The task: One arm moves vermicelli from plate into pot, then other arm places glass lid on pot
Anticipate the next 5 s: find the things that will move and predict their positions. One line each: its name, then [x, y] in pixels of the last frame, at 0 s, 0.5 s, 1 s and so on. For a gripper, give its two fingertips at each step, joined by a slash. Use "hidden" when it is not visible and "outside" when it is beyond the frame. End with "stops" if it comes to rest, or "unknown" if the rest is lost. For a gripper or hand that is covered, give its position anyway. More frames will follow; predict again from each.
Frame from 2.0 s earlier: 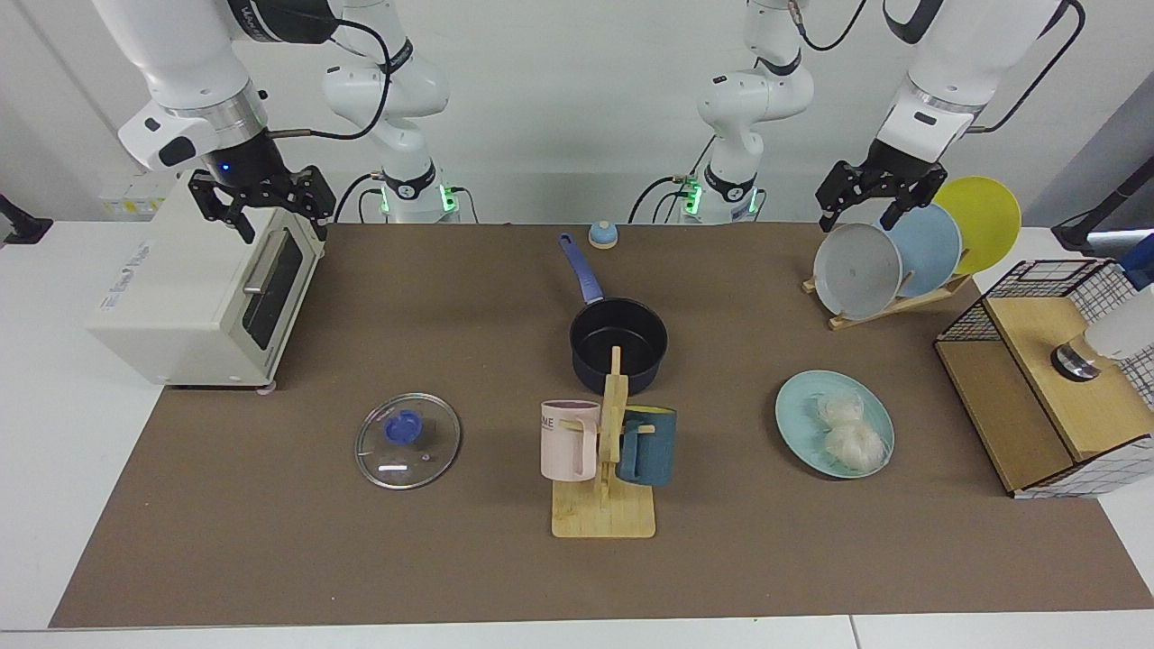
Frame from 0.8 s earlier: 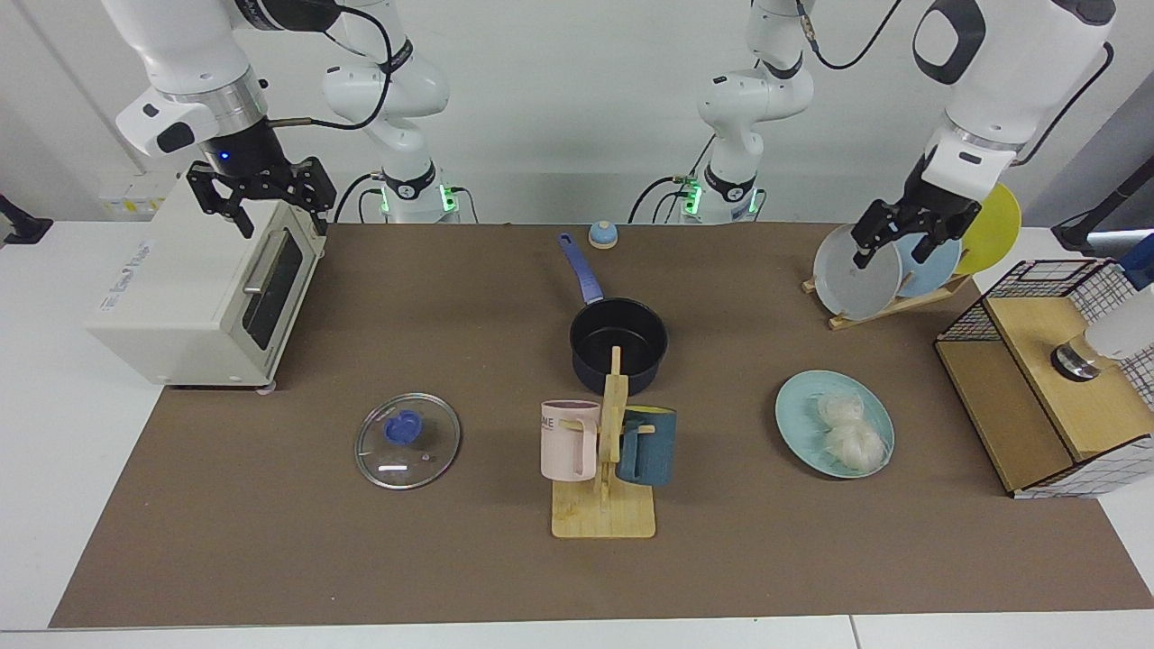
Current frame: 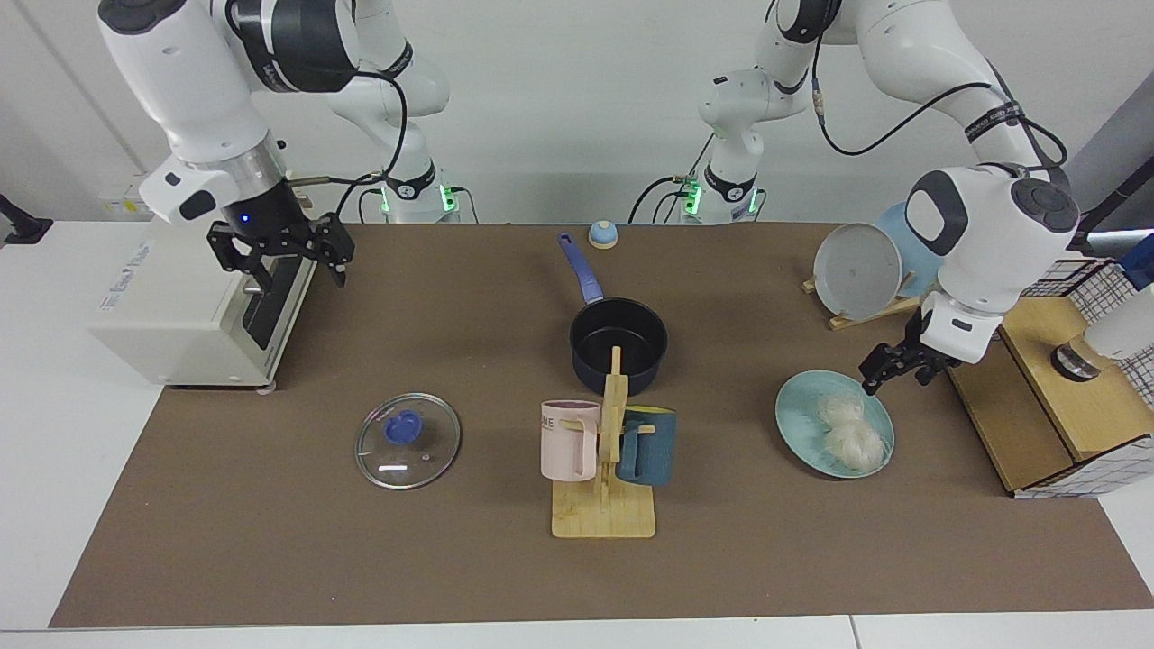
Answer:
white vermicelli bundle: [849, 433] [849, 433] [849, 434] [851, 436] [853, 430] [826, 325] [694, 305] [644, 320] [631, 331] [626, 344] [626, 346]
glass lid with blue knob: [407, 440] [407, 440] [407, 440] [407, 440] [407, 440] [407, 440] [404, 435] [391, 420] [384, 398] [379, 358] [379, 349]
robot's left gripper: [869, 390]/[918, 381] [851, 427]/[898, 415] [829, 442]/[872, 428] [829, 443]/[858, 433] [832, 415]/[853, 409] [803, 319]/[826, 315] [669, 301]/[692, 300] [623, 319]/[645, 319] [613, 340]/[634, 339] [610, 345]/[629, 344] [603, 348]/[648, 343]
robot's right gripper: [273, 289]/[341, 284] [321, 385]/[386, 379] [369, 442]/[427, 437] [382, 444]/[434, 440] [382, 441]/[434, 437] [382, 433]/[429, 430] [395, 429]/[420, 426] [380, 410]/[407, 407] [368, 364]/[397, 362] [368, 346]/[396, 344] [378, 315]/[404, 313]

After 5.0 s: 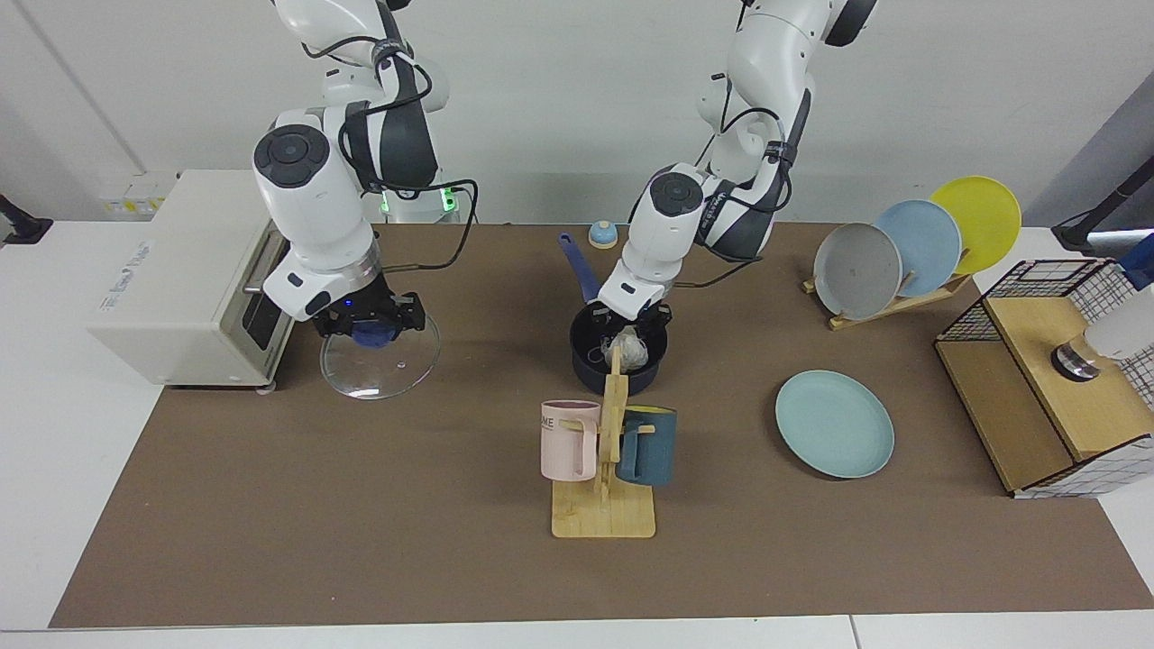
glass lid with blue knob: [379, 352] [406, 319] [481, 302] [555, 304] [625, 331] [624, 339] stops
robot's left gripper: [601, 349]/[646, 344] [679, 332]/[730, 322] [810, 278]/[865, 272] [840, 266]/[896, 261] stops
robot's right gripper: [377, 317]/[403, 314] [443, 302]/[468, 300] [533, 291]/[557, 292] [604, 307]/[628, 311] [615, 324]/[638, 328] [614, 333]/[637, 337] [613, 332]/[635, 337] [608, 329]/[630, 333] [597, 326]/[638, 334] [590, 321]/[639, 331] [559, 275]/[617, 279]

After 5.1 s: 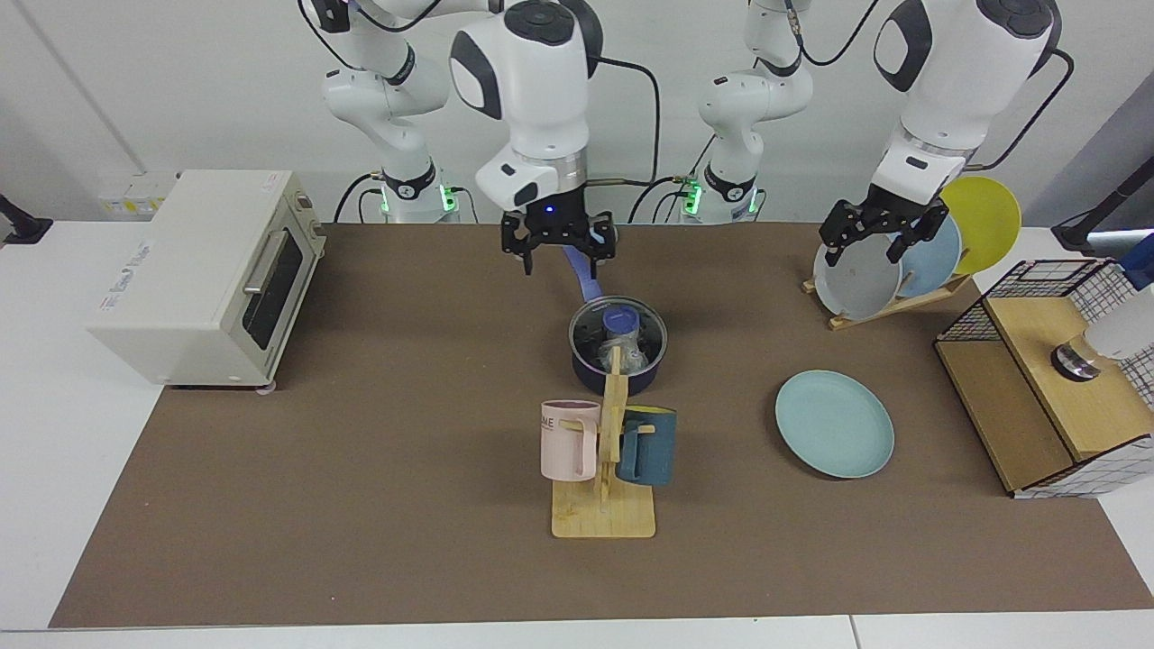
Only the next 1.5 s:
robot's right gripper: [528, 272]/[588, 276] [330, 277]/[397, 281] [237, 247]/[305, 250] [221, 235]/[288, 239]

